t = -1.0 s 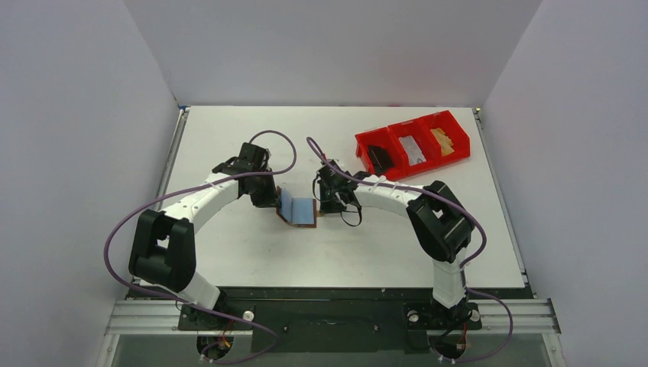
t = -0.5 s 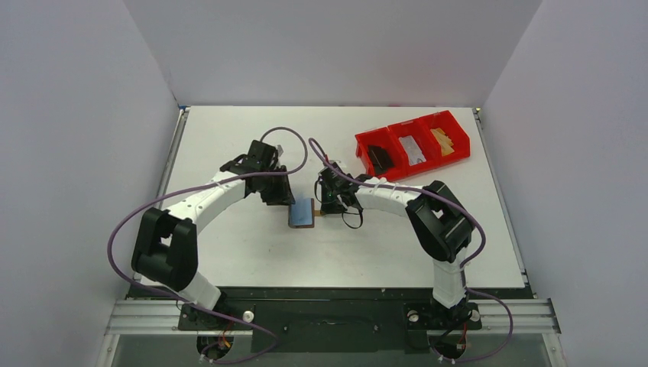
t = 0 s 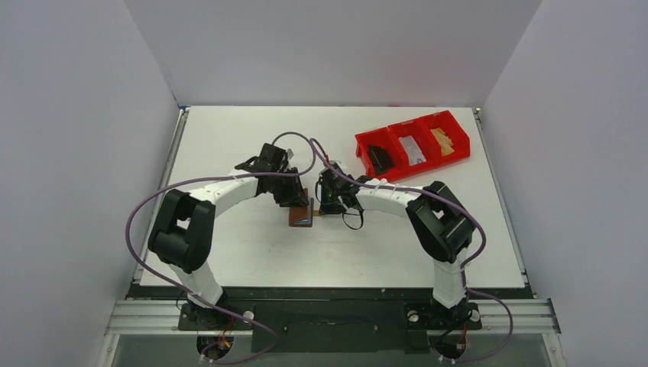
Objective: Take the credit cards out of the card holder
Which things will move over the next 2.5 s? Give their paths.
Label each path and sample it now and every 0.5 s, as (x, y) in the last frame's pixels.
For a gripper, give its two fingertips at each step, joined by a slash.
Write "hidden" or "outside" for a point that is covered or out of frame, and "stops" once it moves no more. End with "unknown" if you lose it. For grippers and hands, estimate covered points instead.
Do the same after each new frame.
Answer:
robot's left gripper: (303, 204)/(307, 202) (305, 209)/(311, 207) (303, 208)/(312, 204) (295, 204)/(304, 200) (285, 191)/(297, 186) (263, 170)/(278, 166)
robot's right gripper: (320, 213)/(320, 213) (318, 210)/(318, 210) (316, 208)/(320, 208) (314, 208)/(318, 208) (306, 187)/(320, 189) (315, 162)/(333, 165)

